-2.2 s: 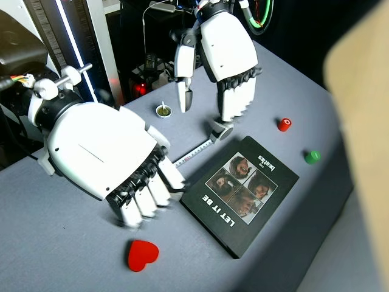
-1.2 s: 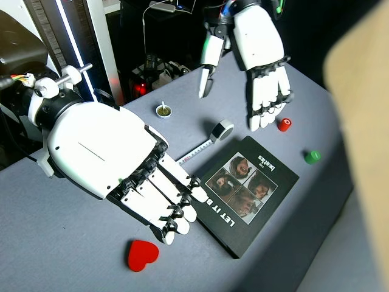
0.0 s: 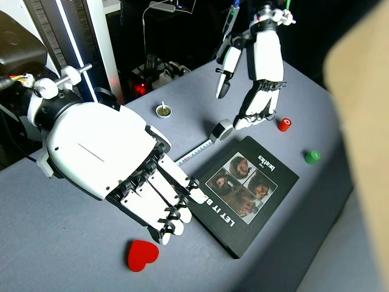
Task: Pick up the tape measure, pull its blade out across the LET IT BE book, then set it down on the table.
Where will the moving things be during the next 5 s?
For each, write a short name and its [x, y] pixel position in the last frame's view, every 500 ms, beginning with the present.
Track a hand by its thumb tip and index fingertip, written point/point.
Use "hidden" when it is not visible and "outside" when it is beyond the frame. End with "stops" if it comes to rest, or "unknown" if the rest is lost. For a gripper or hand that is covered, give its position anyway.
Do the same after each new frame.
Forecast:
right robot hand: [219, 98]/[235, 128] [216, 99]/[231, 128] [211, 104]/[228, 132] [213, 109]/[231, 134] [214, 113]/[233, 136] [216, 117]/[235, 138] [215, 119]/[235, 140] [211, 121]/[230, 142] [210, 122]/[229, 144] [209, 124]/[228, 146] [213, 126]/[230, 147]

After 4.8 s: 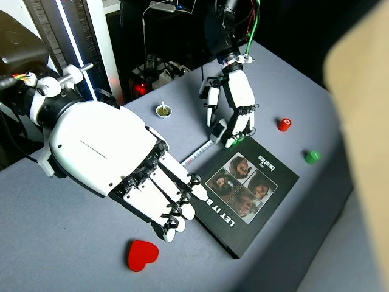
silver and black tape measure: [219, 131] [229, 130] [240, 130] [262, 130] [282, 130] [295, 126] [294, 127] [296, 126] stops
left robot hand: [168, 150]/[206, 198] [169, 147]/[208, 195] [170, 145]/[210, 192] [190, 149]/[219, 192] [233, 159]/[250, 189] [263, 163]/[277, 178] [264, 162]/[276, 173] [266, 159]/[278, 167] [266, 158]/[274, 164] stops
right robot hand: [209, 125]/[227, 147] [220, 126]/[235, 146] [230, 127]/[243, 146] [251, 128]/[264, 147] [270, 128]/[285, 148] [281, 125]/[298, 144] [280, 126]/[296, 144] [282, 125]/[299, 144] stops

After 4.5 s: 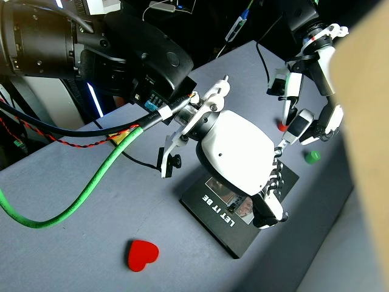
left robot hand: [266, 158]/[274, 164] [267, 158]/[274, 164] [268, 158]/[275, 164] [268, 158]/[274, 163] [269, 159]/[274, 163] [251, 170]/[257, 176] [235, 185]/[241, 192] [225, 197]/[231, 205] [215, 210]/[221, 217] [199, 230]/[207, 238] [190, 244]/[199, 252]

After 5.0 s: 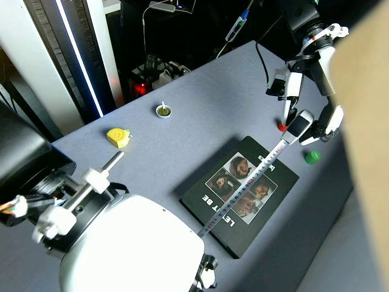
silver and black tape measure: [298, 126] [298, 126] [299, 126] [304, 125] [307, 124] [306, 122] [305, 119] [300, 124] [300, 129] stops
left robot hand: [190, 244]/[199, 252] [185, 247]/[194, 255] [190, 231]/[232, 286] [197, 180]/[244, 250] [192, 144]/[238, 205] [188, 134]/[234, 190] [184, 129]/[230, 181] [183, 129]/[229, 178] [183, 128]/[231, 176] stops
right robot hand: [284, 125]/[302, 144] [284, 125]/[302, 144] [285, 124]/[303, 144] [290, 123]/[306, 141] [294, 122]/[310, 139] [294, 121]/[309, 136] [293, 118]/[307, 133] [288, 123]/[301, 138] [288, 127]/[302, 141] stops

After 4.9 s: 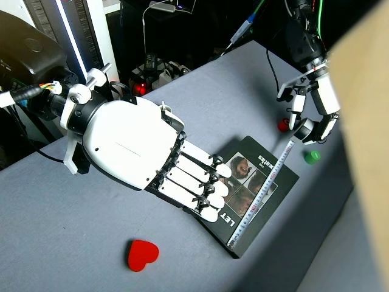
silver and black tape measure: [303, 130] [293, 120] [284, 110] [264, 101] [241, 106] [239, 117] [247, 124] stops
left robot hand: [184, 127]/[231, 174] [183, 128]/[231, 174] [183, 129]/[230, 174] [182, 130]/[229, 175] [182, 130]/[229, 174] [182, 130]/[229, 174] [182, 130]/[229, 173] [182, 129]/[229, 173] [179, 138]/[212, 178] [172, 154]/[180, 181] [172, 154]/[177, 169]
right robot hand: [291, 129]/[305, 144] [282, 118]/[295, 134] [272, 107]/[285, 125] [254, 98]/[266, 116] [232, 102]/[241, 120] [231, 113]/[240, 129] [238, 120]/[253, 138] [251, 119]/[281, 142] [255, 111]/[291, 139] [240, 103]/[264, 121] [222, 108]/[234, 112]

